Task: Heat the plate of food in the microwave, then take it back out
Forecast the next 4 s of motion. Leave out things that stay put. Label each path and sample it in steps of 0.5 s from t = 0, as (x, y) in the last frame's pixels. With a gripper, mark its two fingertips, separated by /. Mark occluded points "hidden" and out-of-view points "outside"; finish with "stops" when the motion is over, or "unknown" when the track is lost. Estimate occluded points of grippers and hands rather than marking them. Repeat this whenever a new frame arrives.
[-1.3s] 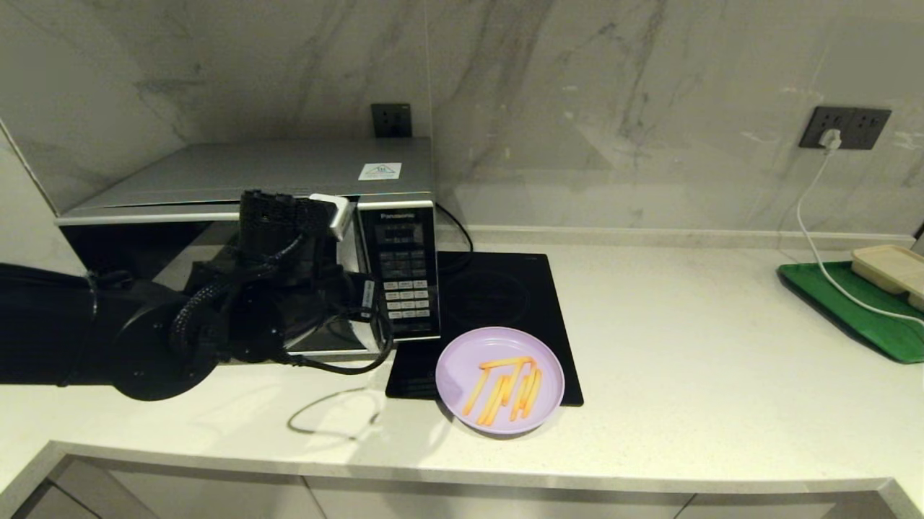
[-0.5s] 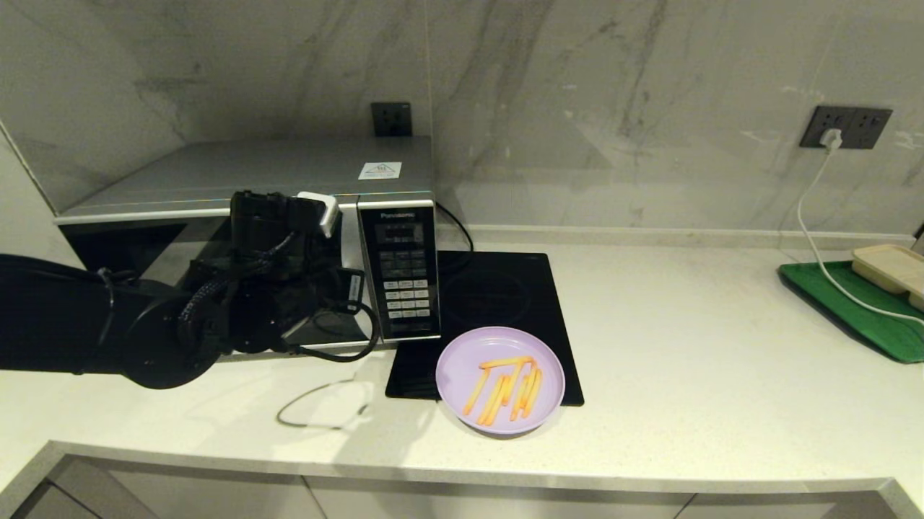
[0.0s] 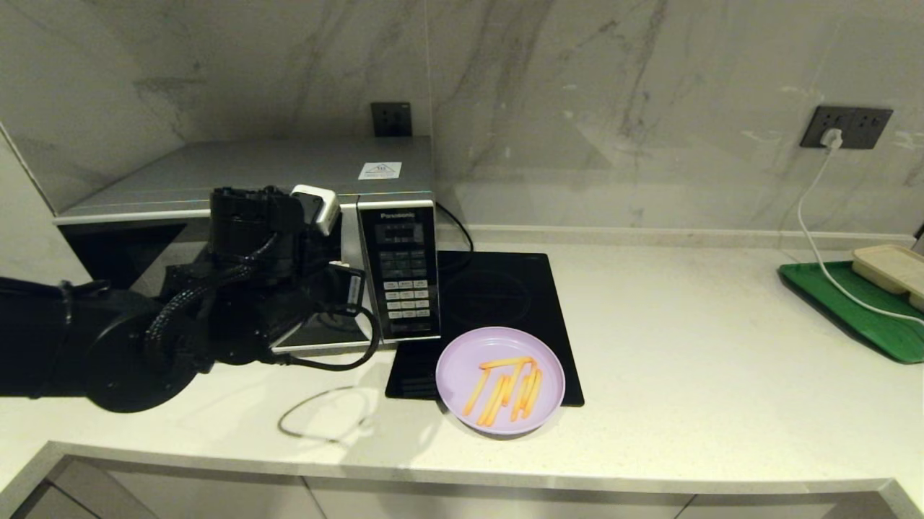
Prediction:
robot's left gripper: (339, 271)/(341, 271) (249, 280)/(252, 280) outside outside outside outside outside outside outside

